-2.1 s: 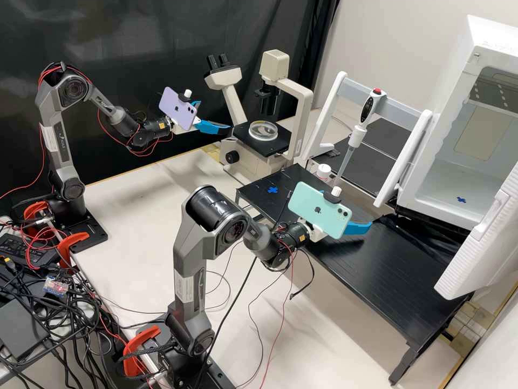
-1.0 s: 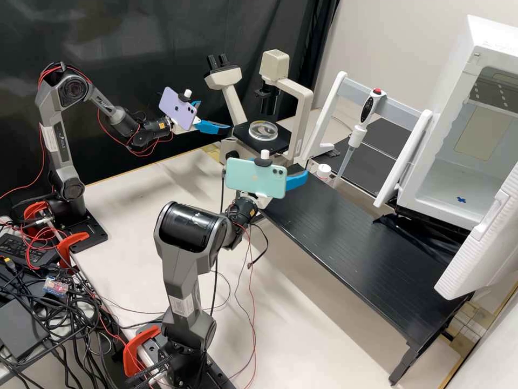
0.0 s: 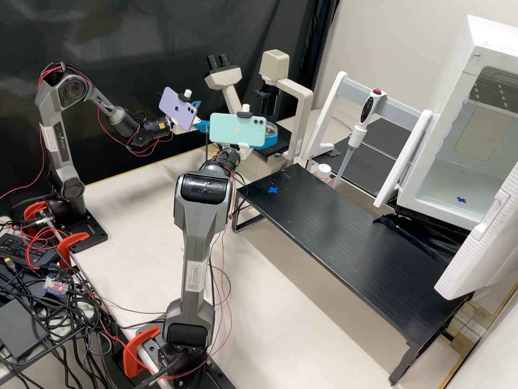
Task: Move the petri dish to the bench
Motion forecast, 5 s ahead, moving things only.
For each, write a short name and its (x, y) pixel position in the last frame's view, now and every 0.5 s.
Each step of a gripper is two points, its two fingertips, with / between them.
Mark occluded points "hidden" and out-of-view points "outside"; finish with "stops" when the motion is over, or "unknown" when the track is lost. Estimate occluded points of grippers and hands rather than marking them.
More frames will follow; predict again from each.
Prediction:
robot's right gripper: (277, 134)/(233, 126) (278, 126)/(236, 119) (281, 136)/(241, 126) (275, 137)/(249, 130) (274, 137)/(249, 131) (271, 142)/(246, 136) (269, 145)/(243, 139) (267, 145)/(241, 141) (273, 147)/(232, 141) (282, 144)/(240, 134) (273, 136)/(231, 126)

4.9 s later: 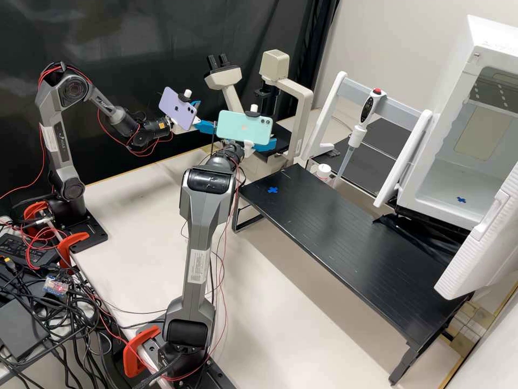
robot's right gripper: (277, 140)/(235, 129) (270, 123)/(228, 117) (275, 130)/(234, 124) (277, 130)/(237, 125) (281, 130)/(241, 125) (283, 135)/(242, 126) (295, 144)/(257, 127) (292, 138)/(253, 125) (288, 132)/(249, 123) (284, 133)/(260, 126) (282, 137)/(258, 130)

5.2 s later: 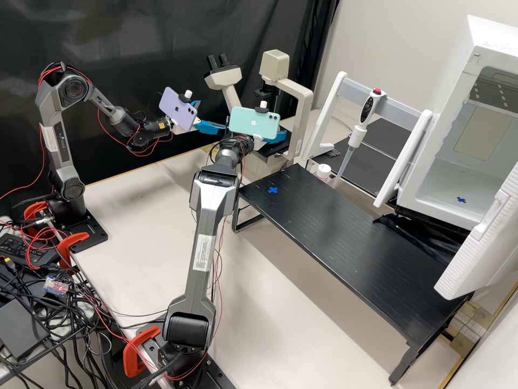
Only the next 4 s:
clear petri dish: hidden hidden hidden hidden (282, 165) (278, 176) (275, 184) stops
robot's right gripper: (282, 138)/(257, 131) (281, 140)/(257, 132) (280, 143)/(255, 135) (274, 137)/(248, 126) (294, 152)/(266, 141) (293, 182)/(264, 173) (300, 192)/(254, 178) (300, 191)/(254, 178) (316, 177)/(264, 153)

